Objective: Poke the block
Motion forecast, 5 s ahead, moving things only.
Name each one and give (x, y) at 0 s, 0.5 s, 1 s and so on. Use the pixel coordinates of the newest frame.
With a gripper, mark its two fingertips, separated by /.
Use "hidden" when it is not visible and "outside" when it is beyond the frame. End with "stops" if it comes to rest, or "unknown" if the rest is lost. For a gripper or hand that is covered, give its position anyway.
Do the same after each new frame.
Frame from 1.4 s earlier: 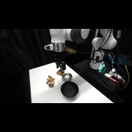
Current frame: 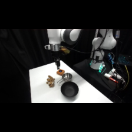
gripper: (56, 64)/(58, 69) (57, 63)/(57, 67) (58, 61)/(58, 65) (59, 62)/(59, 64) (59, 63)/(59, 63) (59, 64)/(59, 64) (60, 66)/(60, 66) (61, 68)/(61, 68) (62, 70)/(62, 70) (62, 71)/(62, 71) (61, 70)/(61, 70)

